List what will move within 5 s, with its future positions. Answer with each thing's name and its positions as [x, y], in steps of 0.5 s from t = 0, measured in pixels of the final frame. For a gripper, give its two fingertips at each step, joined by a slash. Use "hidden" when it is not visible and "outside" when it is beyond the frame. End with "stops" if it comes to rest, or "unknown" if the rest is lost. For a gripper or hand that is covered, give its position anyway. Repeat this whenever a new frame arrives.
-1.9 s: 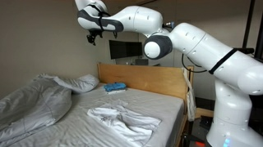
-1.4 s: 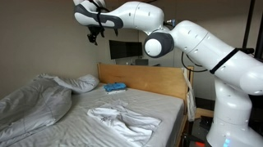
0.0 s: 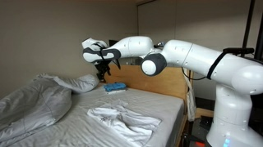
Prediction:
gripper: [110, 75]/[105, 82] [114, 83]/[110, 88] [120, 91]/[116, 96] [125, 90]/[120, 94] [124, 94]/[118, 97] [125, 94]/[119, 96] [129, 95]/[122, 97] [132, 99]/[125, 100] [133, 100]/[126, 101] stops

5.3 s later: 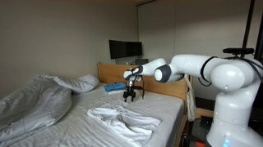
gripper: [132, 102]/[126, 102] [129, 101]/[122, 102] [136, 101]/[129, 102] [142, 101]/[135, 102] [142, 101]/[138, 101] [142, 103]/[140, 103] [142, 103]/[140, 103] [141, 102]/[139, 103] [131, 103]/[128, 104] [126, 101]/[122, 102] [123, 102]/[120, 103]

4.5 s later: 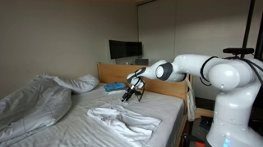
gripper: [126, 101]/[122, 102] [123, 103]/[120, 103] [125, 103]/[121, 103] [125, 102]/[120, 102] [128, 103]/[122, 104] [127, 105]/[122, 105] [125, 106]/[121, 106] [124, 107]/[122, 107] [122, 107]/[122, 107] [122, 107]/[122, 107] [119, 107]/[119, 107]

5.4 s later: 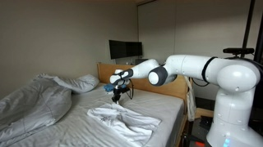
gripper: [116, 105]/[116, 106] [115, 101]/[114, 101] [114, 98]/[114, 98] [108, 101]/[108, 102] [103, 109]/[102, 109] [100, 115]/[100, 115] [103, 120]/[103, 120] [107, 118]/[105, 121] [113, 112]/[108, 117] [115, 111]/[110, 116] [115, 110]/[110, 115]

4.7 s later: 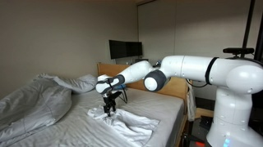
gripper: [115, 111]/[110, 116] [114, 108]/[110, 113] [111, 101]/[106, 105] [112, 98]/[107, 102] [118, 100]/[112, 104] [123, 104]/[115, 106] [129, 105]/[120, 108] [137, 103]/[127, 107] [138, 109]/[128, 113] [140, 112]/[130, 116] [139, 112]/[130, 116]

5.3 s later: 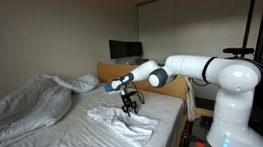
gripper: [136, 113]/[130, 116] [131, 116]/[129, 117] [124, 116]/[123, 116] [116, 115]/[115, 115] [118, 120]/[117, 120] [124, 129]/[123, 130] [127, 122]/[122, 124] [128, 112]/[120, 113] [128, 111]/[120, 112] [124, 107]/[116, 109] [117, 101]/[110, 105]

